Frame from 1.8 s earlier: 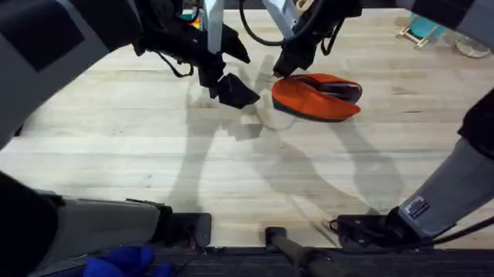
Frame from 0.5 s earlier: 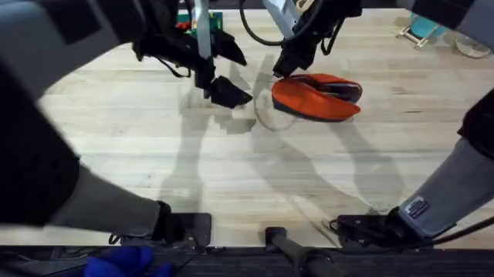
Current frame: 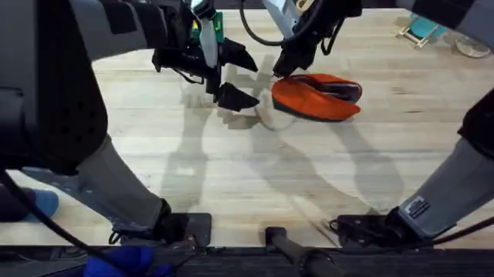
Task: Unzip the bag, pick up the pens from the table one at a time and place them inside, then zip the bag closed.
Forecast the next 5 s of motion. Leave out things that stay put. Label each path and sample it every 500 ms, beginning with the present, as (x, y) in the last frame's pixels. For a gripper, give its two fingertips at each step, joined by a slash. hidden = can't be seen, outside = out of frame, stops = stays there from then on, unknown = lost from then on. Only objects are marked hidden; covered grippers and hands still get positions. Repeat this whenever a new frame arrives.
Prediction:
robot's left gripper: (257, 70)/(259, 98) (259, 70)/(260, 98) (259, 71)/(260, 98) (258, 72)/(260, 99) (258, 72)/(260, 99) (259, 71)/(260, 99) (258, 77)/(260, 103) (262, 65)/(263, 93) (272, 73)/(271, 99) (280, 71)/(278, 99) (287, 75)/(285, 98)
robot's right gripper: (275, 72)/(275, 72) (275, 68)/(275, 68) (272, 63)/(272, 63) (272, 63)/(272, 63) stops

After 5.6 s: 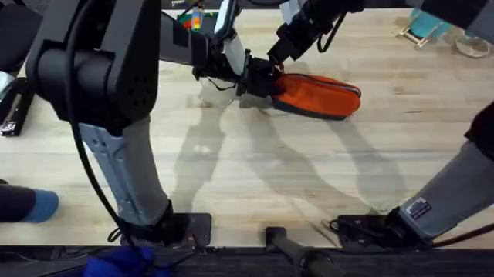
robot's right gripper: (274, 60)/(274, 60) (274, 60)/(274, 60) (285, 63)/(285, 63) (287, 66)/(287, 66) (304, 67)/(304, 67) (315, 70)/(315, 69) (327, 69)/(328, 69) (340, 72)/(340, 72) (355, 70)/(355, 70) (361, 74)/(361, 74) (371, 88)/(372, 88)

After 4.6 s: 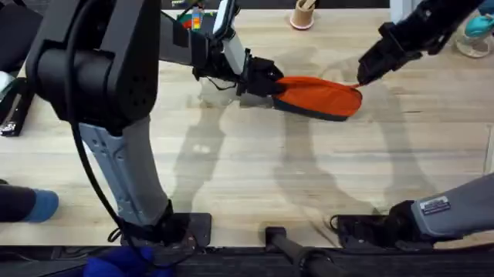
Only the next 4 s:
robot's left gripper: (286, 83)/(286, 84) (285, 83)/(285, 83) (285, 83)/(285, 83) (285, 83)/(285, 83) (285, 83)/(285, 83) (284, 81)/(284, 81) (283, 81)/(283, 81) (283, 63)/(281, 92) (270, 51)/(278, 78)
robot's right gripper: (363, 79)/(363, 79) (372, 91)/(372, 91) (378, 99)/(379, 99) (371, 115)/(371, 115) (366, 121)/(367, 121) (367, 112)/(395, 119) (364, 98)/(400, 103) (360, 94)/(396, 98) (363, 91)/(400, 95)

